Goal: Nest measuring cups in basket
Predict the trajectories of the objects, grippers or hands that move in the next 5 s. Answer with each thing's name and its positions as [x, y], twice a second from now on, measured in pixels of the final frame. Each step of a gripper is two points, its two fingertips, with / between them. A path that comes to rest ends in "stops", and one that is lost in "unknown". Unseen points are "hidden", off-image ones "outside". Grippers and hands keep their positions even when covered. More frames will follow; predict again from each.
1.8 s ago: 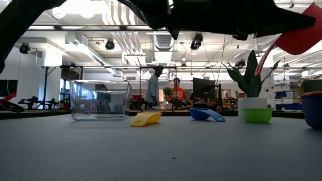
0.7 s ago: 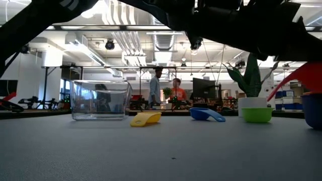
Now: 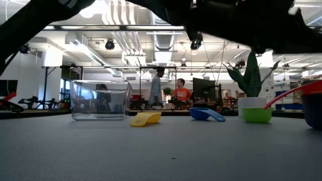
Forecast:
robot's left gripper: outside [283, 37]/[283, 37] [214, 1]/[213, 1] outside outside outside outside outside stops
robot's right gripper: outside outside [259, 6]/[259, 6] [289, 25]/[289, 25] outside outside outside [296, 58]/[296, 58] [277, 90]/[277, 90] [279, 103]/[279, 103] [273, 96]/[273, 96]

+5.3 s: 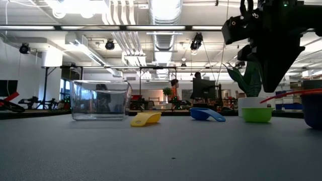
orange measuring cup: [315, 104] [315, 104] [313, 104] [313, 104] [313, 104] [313, 104] [313, 104] [314, 104] [315, 104] [313, 104] [308, 104]
large dark purple measuring cup: [316, 111] [315, 111] [313, 111] [313, 111] [313, 111] [313, 111] [313, 111] [314, 111] [315, 111] [313, 111] [308, 111]
robot's right gripper: [265, 93]/[265, 93] [268, 111]/[268, 111] [275, 108]/[275, 108] [275, 104]/[275, 104] [261, 79]/[261, 79] [258, 82]/[260, 85] [266, 95]/[266, 95] [281, 97]/[281, 97] [316, 73]/[316, 73] outside outside

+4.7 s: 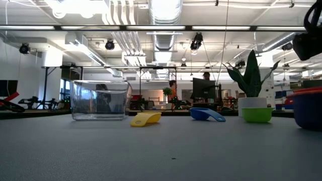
red measuring cup: [310, 99] [306, 99] [301, 99] [297, 100] [295, 99] [292, 99] stops
orange measuring cup: [311, 104] [306, 104] [301, 104] [297, 104] [295, 104] [292, 103] stops
large dark purple measuring cup: [311, 111] [306, 111] [301, 111] [297, 112] [295, 112] [291, 112] stops
robot's left gripper: outside outside outside outside outside outside outside [225, 8]/[225, 8] [282, 56]/[293, 14] outside outside
robot's right gripper: outside outside [315, 87]/[308, 87] [316, 106]/[300, 100] [307, 103]/[303, 102] [307, 102]/[307, 102] [305, 79]/[305, 79] [292, 56]/[292, 56] [297, 55]/[297, 55] [303, 56]/[303, 56] [305, 56]/[305, 56]

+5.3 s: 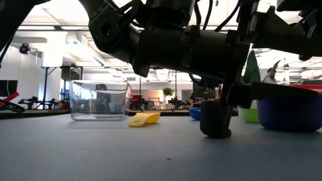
robot's left gripper: [321, 113]/outside [295, 115]/[320, 82] [287, 95]/[310, 65] [299, 95]/outside [315, 101]/outside [317, 97]/outside [315, 98]/outside [314, 97]/outside [314, 94]/[320, 88] [314, 94]/[320, 88] [312, 95]/[317, 89]
robot's right gripper: [305, 56]/[305, 56] [306, 56]/[306, 56] [305, 55]/[305, 55] [305, 55]/[305, 55] [305, 53]/[305, 53] [305, 53]/[305, 53] [305, 53]/[305, 53] [305, 53]/[305, 53] [305, 53]/[305, 53] [300, 77]/[300, 77] [281, 88]/[281, 88]

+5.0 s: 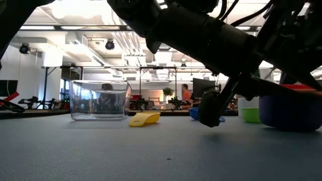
robot's left gripper: [312, 95]/[317, 89] [312, 95]/[317, 89] [311, 95]/[316, 89] [309, 95]/[315, 90] [309, 95]/[314, 90] [307, 97]/[312, 92] [307, 98]/[312, 93] [306, 99]/[311, 94] stops
robot's right gripper: [281, 88]/[281, 88] [286, 98]/[286, 98] [298, 94]/[298, 94] [317, 94]/[317, 94] outside outside outside outside outside outside outside

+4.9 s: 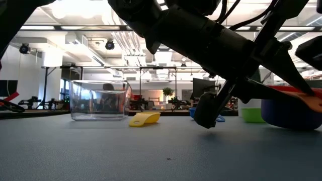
red measuring cup: [294, 100] [290, 100] [287, 101] stops
orange measuring cup: [295, 104] [292, 104] [288, 104] stops
large dark purple measuring cup: [292, 111] [289, 112] [285, 112] stops
robot's left gripper: [304, 99]/[309, 94] [304, 102]/[314, 90] [297, 57]/[316, 36] outside outside outside [205, 12]/[205, 12] [223, 23]/[223, 23] [243, 34]/[243, 34] [284, 71]/[284, 71] [289, 85]/[289, 85]

